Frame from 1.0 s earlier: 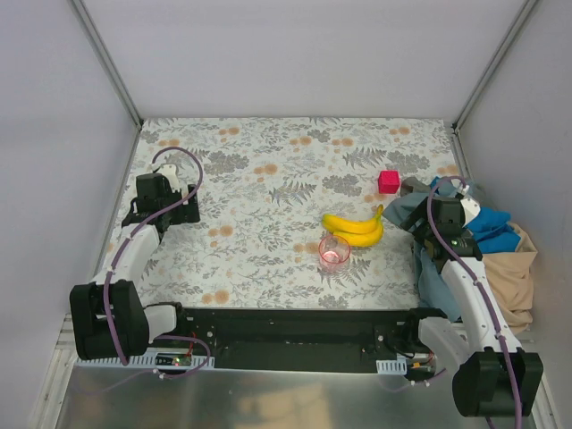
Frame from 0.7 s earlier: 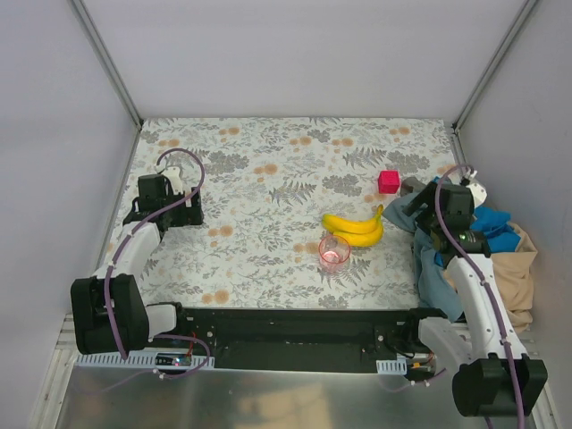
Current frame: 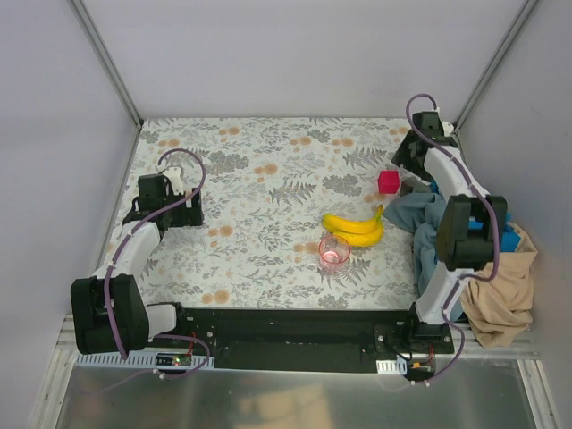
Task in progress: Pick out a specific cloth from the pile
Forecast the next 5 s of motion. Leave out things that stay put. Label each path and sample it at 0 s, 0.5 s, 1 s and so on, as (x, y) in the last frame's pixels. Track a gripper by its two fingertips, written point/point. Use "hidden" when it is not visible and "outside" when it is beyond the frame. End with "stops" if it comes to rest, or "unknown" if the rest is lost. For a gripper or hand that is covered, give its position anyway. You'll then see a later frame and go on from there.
dark grey cloth: (438, 193) (438, 193) (438, 193) (452, 154) (473, 117) (444, 118) (318, 124) (171, 129) (186, 204) (188, 210) (191, 210)
grey-blue cloth: (432, 253) (432, 253) (432, 253) (431, 239) (410, 244) (408, 250) stops
bright blue cloth: (478, 228) (478, 228) (478, 228) (470, 228) (453, 233) (443, 234) stops
tan cloth: (496, 284) (496, 284) (496, 284) (491, 275) (476, 251) (474, 256) stops
left gripper: (202, 223)/(198, 189) (212, 221)/(206, 190) (224, 226)/(212, 194) (225, 227)/(213, 194) (225, 228)/(213, 195) (224, 228)/(212, 195) (209, 225)/(200, 191) (178, 222)/(173, 189) (160, 238)/(157, 204) (167, 235)/(162, 200) (173, 228)/(165, 193)
right gripper: (392, 162)/(414, 177) (402, 176)/(421, 191) (412, 183)/(417, 188) (457, 119)/(463, 124) (527, 61)/(534, 68) outside (312, 23)/(317, 26) (195, 79)/(199, 74) (192, 181)/(191, 171) (202, 239)/(185, 210) (287, 211)/(282, 175)

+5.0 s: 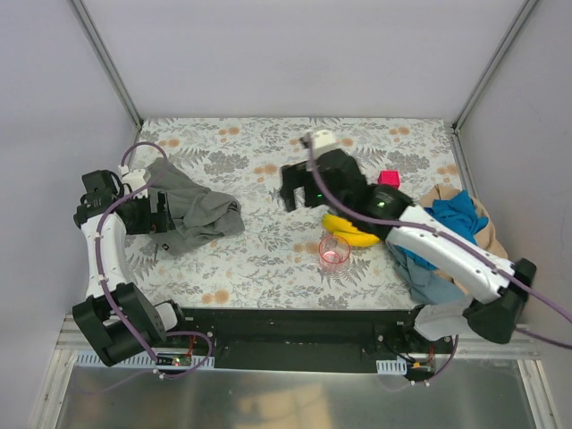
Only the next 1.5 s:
left gripper: (173, 228)/(165, 193) (181, 226)/(169, 192) (187, 229)/(172, 197) (187, 229)/(173, 197)
right gripper: (289, 211)/(283, 174) (390, 211)/(406, 229) (393, 222)/(409, 239) (394, 222)/(410, 239)

